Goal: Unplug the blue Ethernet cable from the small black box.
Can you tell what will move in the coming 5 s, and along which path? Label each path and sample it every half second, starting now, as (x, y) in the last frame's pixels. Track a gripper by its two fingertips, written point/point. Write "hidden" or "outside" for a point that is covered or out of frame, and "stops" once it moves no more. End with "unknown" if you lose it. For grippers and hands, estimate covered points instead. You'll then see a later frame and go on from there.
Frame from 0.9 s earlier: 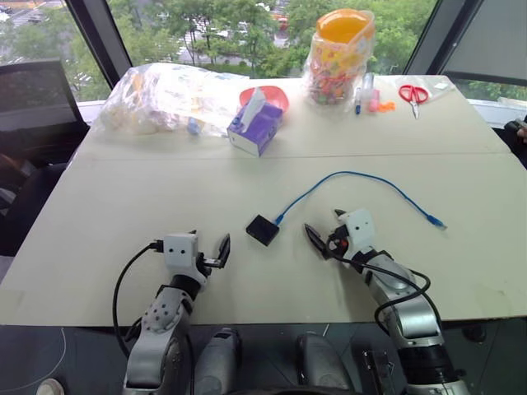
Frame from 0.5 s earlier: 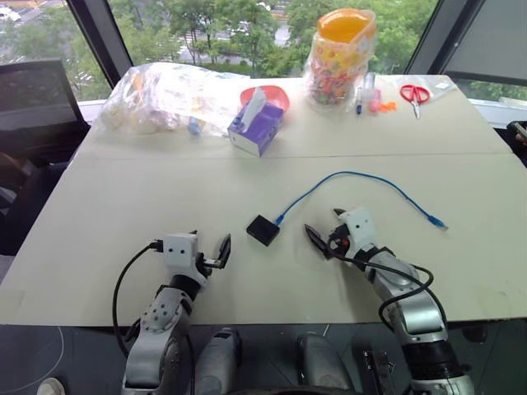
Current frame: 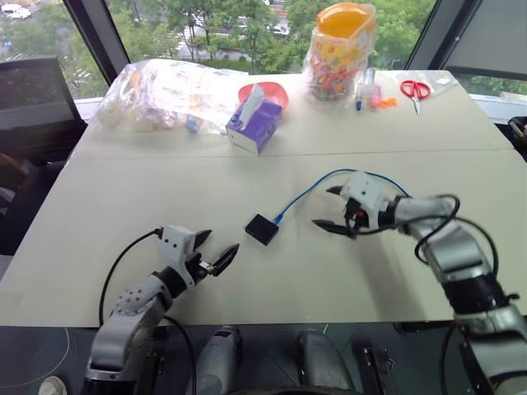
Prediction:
small black box: (263, 230) (259, 228) (253, 220) (247, 191) (242, 161) (230, 162) (226, 172) (228, 180) (225, 199) (222, 209) (221, 209)
blue Ethernet cable: (360, 174) (357, 170) (350, 168) (347, 169) (344, 169) (341, 175) (340, 175) (339, 175) (339, 179) stops
left gripper: (212, 230)/(240, 244) (209, 230)/(233, 248) (195, 216)/(220, 233) (197, 196)/(222, 211) (200, 175)/(225, 188) (213, 174)/(236, 189) (224, 171)/(239, 185) (230, 176)/(239, 187) (231, 194)/(235, 205) (229, 205)/(231, 216) (228, 205)/(230, 216)
right gripper: (325, 190)/(311, 221) (283, 188)/(293, 222) (263, 191)/(280, 218) (264, 174)/(274, 191) (265, 156)/(268, 164) (257, 157)/(258, 163) (253, 165)/(254, 171) (254, 170)/(255, 179) (259, 188)/(263, 211) (250, 200)/(256, 229) (240, 204)/(246, 229)

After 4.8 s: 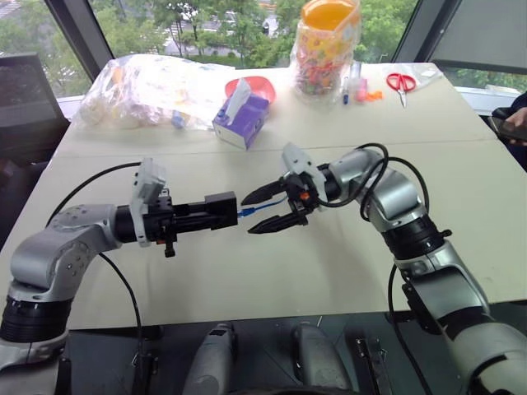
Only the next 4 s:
small black box: (221, 210) (221, 207) (222, 206) (223, 207) (222, 208) (220, 207) (224, 204) (235, 193) (244, 188)
blue Ethernet cable: (338, 182) (338, 181) (338, 181) (338, 181) (339, 181) (340, 180) (372, 174) (385, 167) (385, 162)
left gripper: (228, 207)/(230, 217) (228, 203)/(230, 215) (228, 202)/(231, 213) (229, 203)/(231, 214) (229, 204)/(231, 215) (226, 203)/(229, 214) (228, 199)/(232, 210) (238, 189)/(243, 199) (245, 184)/(250, 193)
right gripper: (240, 204)/(247, 231) (240, 203)/(245, 226) (240, 203)/(243, 221) (241, 205)/(241, 218) (242, 206)/(242, 215) (243, 205)/(243, 212) (279, 182)/(279, 188) (306, 166)/(297, 181) (319, 172)/(302, 196)

